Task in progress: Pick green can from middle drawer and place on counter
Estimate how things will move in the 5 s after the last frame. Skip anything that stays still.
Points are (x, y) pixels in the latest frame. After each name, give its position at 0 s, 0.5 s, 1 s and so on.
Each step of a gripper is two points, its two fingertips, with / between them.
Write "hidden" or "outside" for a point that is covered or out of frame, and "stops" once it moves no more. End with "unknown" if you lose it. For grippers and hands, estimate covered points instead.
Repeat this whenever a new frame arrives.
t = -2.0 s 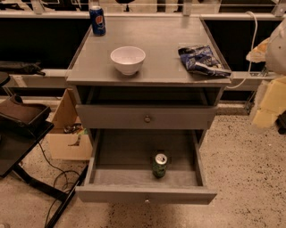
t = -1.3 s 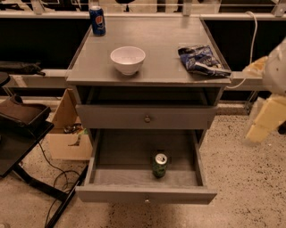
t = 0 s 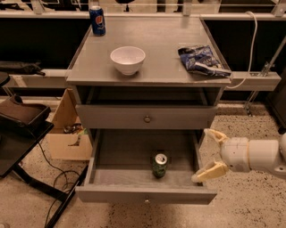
green can: (160, 166) (160, 166) (160, 166) (160, 166) (160, 166) (159, 165) (159, 165) (160, 164) (164, 161) (171, 135) (176, 98)
robot gripper with yellow fingers: (205, 130)/(193, 179) (199, 132)/(189, 180) (186, 132)/(179, 179) (174, 131)/(169, 174) (167, 134)/(164, 174) (161, 144)/(159, 172) (156, 153)/(155, 170) (157, 152)/(156, 169) (160, 148)/(159, 167) (165, 119)/(165, 141) (168, 78)/(169, 103)

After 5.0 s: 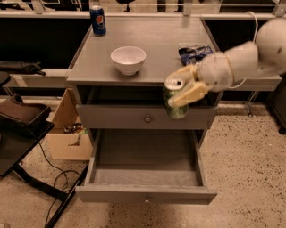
green can: (176, 98) (171, 59) (164, 23) (165, 21) (166, 18) (162, 16) (147, 15) (136, 24) (132, 32) stops
robot gripper with yellow fingers: (168, 78)/(169, 103) (165, 35)/(162, 59) (156, 0)/(152, 20) (159, 2)/(153, 17) (160, 1)/(155, 14) (157, 0)/(151, 11) (144, 0)/(136, 8) (134, 8)/(125, 17) (130, 17)/(122, 25) stops

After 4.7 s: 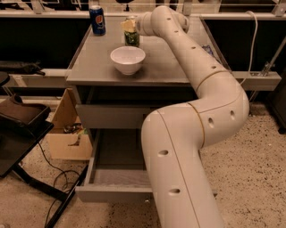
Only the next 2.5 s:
robot gripper with yellow fingers: (130, 17)/(122, 25) (132, 16)/(119, 27) (134, 16)/(116, 28) (138, 9)/(116, 25) (144, 0)/(124, 16) (161, 0)/(145, 12)

